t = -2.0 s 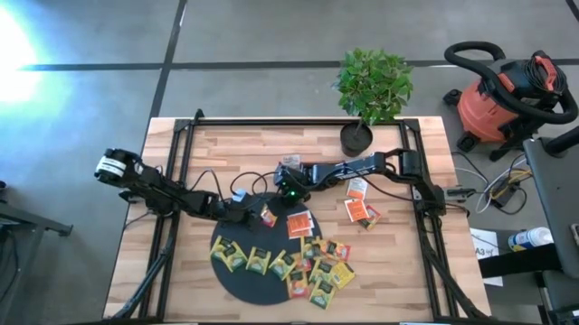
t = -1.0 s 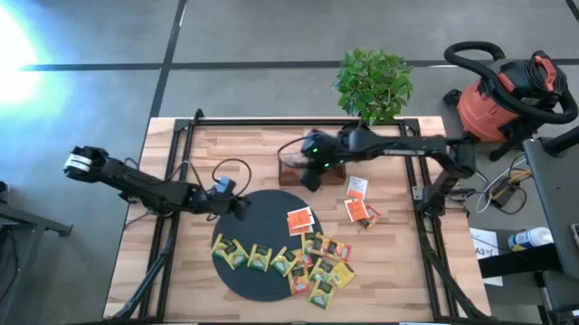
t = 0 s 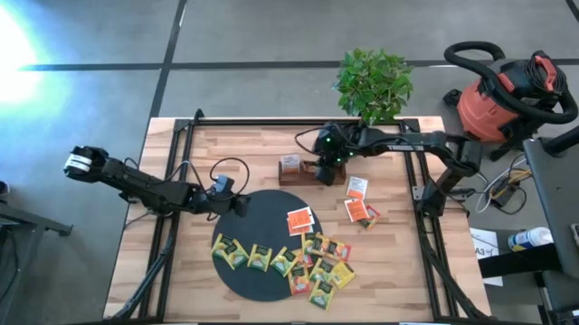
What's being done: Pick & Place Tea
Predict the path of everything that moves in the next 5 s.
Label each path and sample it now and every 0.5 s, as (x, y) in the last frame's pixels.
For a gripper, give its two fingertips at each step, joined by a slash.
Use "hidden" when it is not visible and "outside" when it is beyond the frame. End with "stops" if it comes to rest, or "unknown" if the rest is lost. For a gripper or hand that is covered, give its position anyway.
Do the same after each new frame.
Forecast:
red and yellow tea bag: (311, 167) (311, 166) (311, 166) (309, 164) (309, 164) (309, 164) (309, 164) (307, 164) (301, 164) (295, 164) (293, 163)
wooden tea organizer: (312, 173) (312, 173) (313, 173) (310, 172) (310, 172) (310, 172) (310, 172) (308, 172) (302, 172) (296, 171) (293, 171)
robot's right gripper: (315, 165)/(315, 165) (316, 164)/(316, 164) (317, 162)/(317, 161) (314, 161)/(314, 160) (316, 162)/(318, 153) (342, 195)/(344, 188) (356, 174)/(362, 171) (340, 172)/(344, 171) (343, 174)/(347, 171) (360, 206)/(363, 201) (356, 244)/(355, 237)

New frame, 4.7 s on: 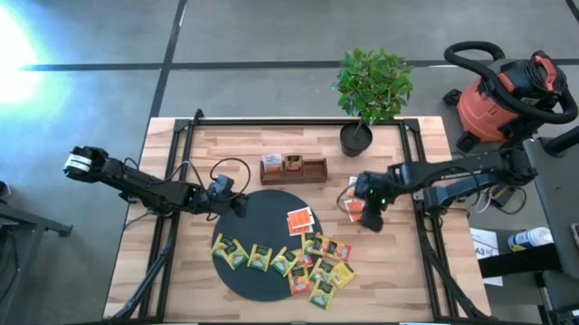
green and yellow tea bag: (284, 261) (284, 261) (284, 261) (284, 261) (286, 262) (288, 262) (289, 262) (291, 259) (301, 230) (312, 181) (311, 162)
robot's left gripper: (246, 196)/(250, 198) (249, 202)/(252, 204) (243, 233)/(245, 235) (253, 239)/(255, 243) (274, 261)/(276, 266) (275, 264)/(277, 269) (282, 264)/(284, 268) (284, 256)/(286, 260) (275, 256)/(277, 260) (272, 249)/(275, 253) (274, 241)/(277, 245)
robot's right gripper: (361, 221)/(362, 215) (358, 255)/(357, 248) (334, 254)/(335, 247) (328, 254)/(329, 249) (299, 259)/(303, 255) (299, 261)/(304, 257) (295, 259)/(300, 255) (297, 258)/(299, 256) (303, 234)/(303, 234) (326, 162)/(326, 162) (320, 154)/(320, 154)

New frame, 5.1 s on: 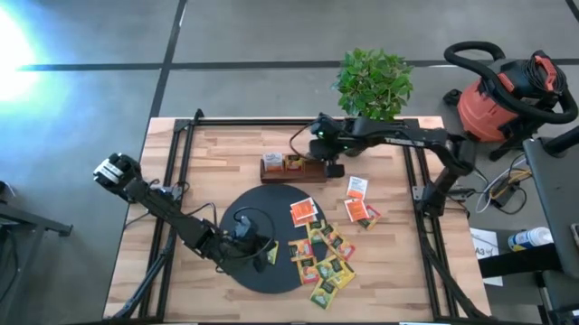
robot's left gripper: (274, 241)/(277, 245) (274, 239)/(277, 243) (274, 238)/(277, 242) (274, 238)/(276, 242) (273, 238)/(276, 242) (273, 238)/(276, 242) (270, 241)/(273, 245) (258, 263)/(260, 268) (261, 256)/(263, 260) (264, 255)/(267, 259) (266, 253)/(269, 257)
robot's right gripper: (319, 155)/(319, 155) (315, 161)/(315, 161) (317, 159)/(317, 159) (313, 156)/(313, 156) (313, 157)/(312, 156) (311, 152)/(310, 147) (309, 157)/(309, 152) (297, 221)/(297, 217) (285, 239)/(286, 236) (282, 244)/(284, 241) (280, 244)/(282, 241)

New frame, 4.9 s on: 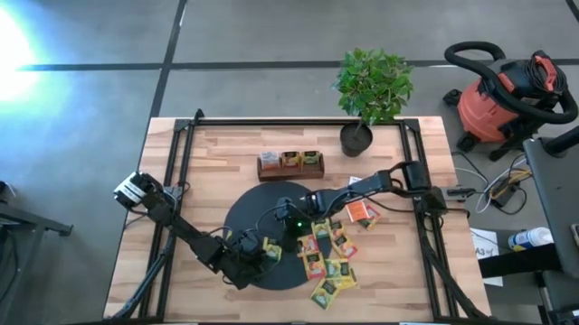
robot's right gripper: (280, 244)/(282, 241) (278, 242)/(280, 239) (281, 239)/(283, 236) (277, 243)/(279, 240) (277, 242)/(278, 241) (279, 239)/(279, 239) (280, 234)/(280, 234) (281, 235)/(281, 235) (278, 234)/(278, 234) (276, 231)/(278, 229) (280, 229)/(284, 224)

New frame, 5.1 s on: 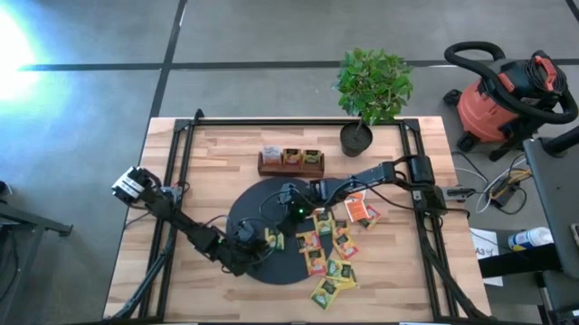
green and yellow tea bag: (274, 238) (276, 236) (276, 236) (276, 237) (275, 237) (278, 224) (287, 194) (297, 172) (306, 159) (309, 159) (311, 161)
robot's left gripper: (268, 243)/(270, 246) (270, 240)/(273, 243) (271, 242)/(273, 245) (270, 242)/(273, 245) (270, 241)/(273, 244) (271, 240)/(273, 243) (267, 224)/(270, 228) (260, 211)/(263, 214) stops
robot's right gripper: (280, 229)/(284, 224) (281, 229)/(284, 225) (280, 228)/(284, 224) (278, 232)/(282, 226) (272, 238)/(275, 233) (277, 234)/(277, 233) (282, 210)/(282, 210) (316, 154)/(316, 154) (313, 160)/(313, 160) stops

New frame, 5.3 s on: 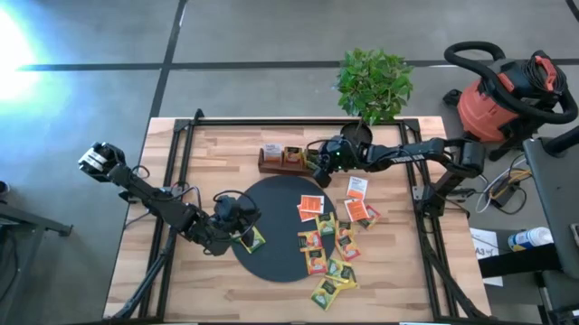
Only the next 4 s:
robot's left gripper: (258, 210)/(262, 214) (258, 210)/(261, 214) (258, 210)/(261, 213) (257, 209)/(260, 212) (256, 209)/(259, 212) (256, 209)/(259, 212) (252, 226)/(255, 230) (248, 252)/(250, 255) (251, 247)/(255, 249)
robot's right gripper: (314, 163)/(315, 163) (314, 162)/(316, 158) (315, 162)/(317, 158) (313, 167)/(314, 166) (313, 168)/(313, 167) (313, 165)/(313, 165) (301, 170)/(301, 170) (288, 203)/(288, 200) (271, 223)/(272, 216)

